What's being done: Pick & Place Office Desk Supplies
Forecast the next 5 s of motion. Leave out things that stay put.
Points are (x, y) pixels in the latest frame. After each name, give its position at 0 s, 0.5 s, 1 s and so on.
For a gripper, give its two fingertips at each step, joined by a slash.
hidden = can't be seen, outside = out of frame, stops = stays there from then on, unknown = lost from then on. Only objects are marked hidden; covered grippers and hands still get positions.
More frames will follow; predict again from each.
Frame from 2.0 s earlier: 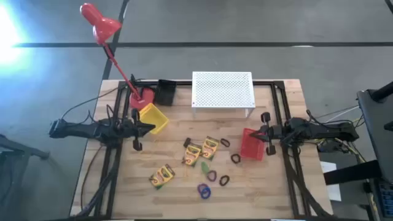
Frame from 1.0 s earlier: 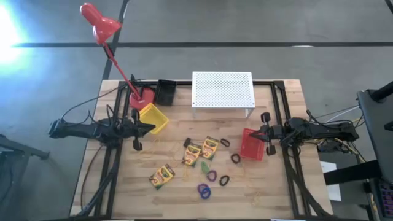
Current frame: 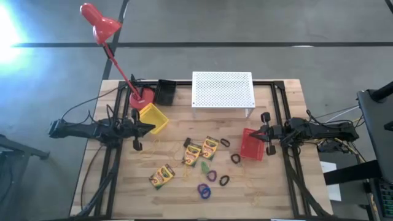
red plastic basket: (252, 144) (252, 144) (252, 144) (252, 144) (252, 144) (254, 141) (257, 142) (249, 133) (226, 95) (228, 84) (237, 79)
robot's right gripper: (249, 135)/(249, 135) (250, 134)/(250, 134) (243, 135)/(243, 135) (244, 145)/(247, 144) (241, 143)/(247, 141) (242, 142)/(246, 141) (246, 142)/(252, 141) (243, 153)/(243, 153) (224, 110)/(224, 110) (238, 82)/(238, 82) (241, 86)/(241, 85)

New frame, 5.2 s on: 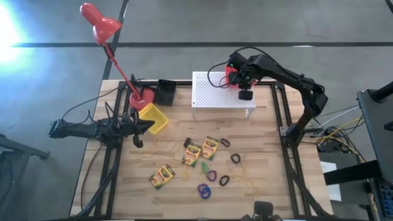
yellow plastic basket: (152, 118) (152, 118) (152, 118) (152, 118) (152, 118) (155, 122) (170, 142) (185, 161) (191, 164) (205, 159) (227, 123)
robot's left gripper: (155, 122)/(155, 123) (155, 122)/(155, 123) (160, 123)/(160, 123) (157, 125)/(159, 128) (160, 121)/(165, 126) (163, 132)/(164, 132) (170, 170)/(170, 170) (177, 174)/(177, 175) (179, 173)/(178, 174) (186, 164)/(181, 172) (193, 171)/(188, 178)
robot's right gripper: (242, 86)/(242, 84) (242, 84)/(243, 79) (225, 115)/(225, 110) (222, 156)/(221, 152) (212, 154)/(212, 150) (210, 154)/(210, 151) (204, 163)/(202, 157) (196, 168)/(192, 160) (200, 171)/(199, 169) (215, 175)/(215, 175) (236, 125)/(236, 125)

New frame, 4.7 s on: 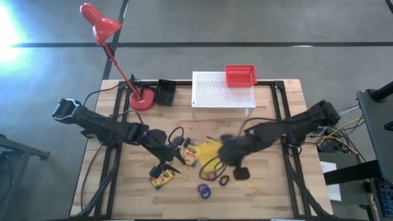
yellow plastic basket: (212, 157) (237, 101) (241, 99) (242, 97) stops
robot's left gripper: (186, 166)/(181, 174) (193, 172)/(188, 179) (194, 171)/(188, 178) (194, 170)/(188, 177) (194, 170)/(189, 177) (194, 170)/(189, 177) (180, 126)/(182, 133) (164, 93)/(169, 97) (168, 93)/(174, 97) stops
robot's right gripper: (223, 162)/(223, 162) (241, 115)/(241, 115) (245, 110)/(245, 110) (246, 106)/(246, 102) (247, 104)/(248, 99) (237, 101)/(238, 97) (218, 139)/(218, 137) (207, 161)/(207, 159) (208, 158)/(208, 156) stops

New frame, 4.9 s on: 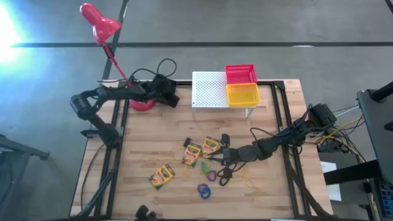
black plastic basket: (165, 92) (164, 92) (163, 93) (172, 92) (196, 89) (207, 91) stops
robot's left gripper: (170, 93)/(174, 96) (169, 91)/(173, 94) (169, 94)/(170, 94) (165, 86)/(165, 86) (195, 88)/(195, 89) (205, 97)/(205, 98) (204, 95)/(204, 100) (193, 104)/(195, 109) (184, 104)/(186, 109) (197, 99)/(199, 104) (202, 110)/(204, 114)
robot's right gripper: (208, 158)/(208, 155) (208, 158)/(208, 155) (208, 158)/(208, 156) (208, 157)/(208, 155) (214, 158)/(214, 156) (222, 155)/(222, 153) (218, 153)/(218, 151) (228, 152)/(228, 149) (235, 152)/(235, 150) (234, 149)/(234, 147) (233, 146)/(234, 144)

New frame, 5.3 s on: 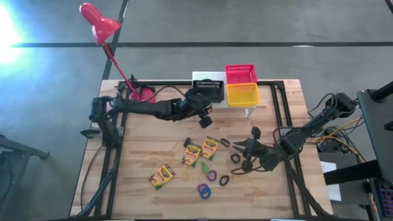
yellow plastic basket: (243, 95) (243, 95) (243, 95) (243, 95) (243, 95) (242, 95) (240, 96) (238, 98) (231, 108) (216, 130) (208, 122)
black plastic basket: (208, 91) (209, 88) (209, 88) (209, 88) (209, 88) (208, 88) (207, 88) (206, 88) (204, 89) (200, 89) (200, 89)
robot's left gripper: (209, 102)/(211, 106) (211, 99)/(212, 103) (182, 101)/(185, 105) (190, 87)/(193, 90) (192, 87)/(194, 91) (190, 86)/(192, 90) (189, 86)/(192, 90) (184, 86)/(186, 90) (183, 96)/(185, 100) (184, 96)/(186, 100) (187, 119)/(188, 123)
robot's right gripper: (233, 146)/(233, 144) (233, 146)/(234, 144) (233, 144)/(234, 142) (240, 126)/(241, 124) (267, 88)/(269, 88) (259, 82)/(260, 82) (255, 85)/(256, 85) (258, 97)/(259, 96) (249, 113)/(249, 112) (249, 104)/(250, 103) (226, 131)/(226, 129)

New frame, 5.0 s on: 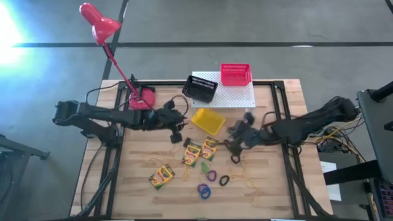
yellow plastic basket: (208, 122) (208, 122) (207, 122) (208, 122) (211, 123) (233, 110) (235, 104) (236, 98) (238, 93) stops
robot's left gripper: (187, 119)/(188, 123) (186, 125)/(187, 129) (186, 125)/(187, 129) (186, 125)/(188, 129) (186, 125)/(188, 129) (187, 124)/(189, 128) (188, 124)/(189, 128) (187, 124)/(189, 128) (174, 102)/(177, 105) (179, 90)/(182, 92) (185, 98)/(188, 102)
robot's right gripper: (226, 131)/(226, 129) (205, 130)/(208, 125) (205, 132)/(207, 128) (207, 134)/(209, 130) (215, 138)/(215, 138) (240, 122)/(240, 122) (243, 106)/(243, 105) (243, 104)/(243, 99) (235, 126)/(235, 121) (227, 135)/(228, 131) (226, 135)/(227, 132)

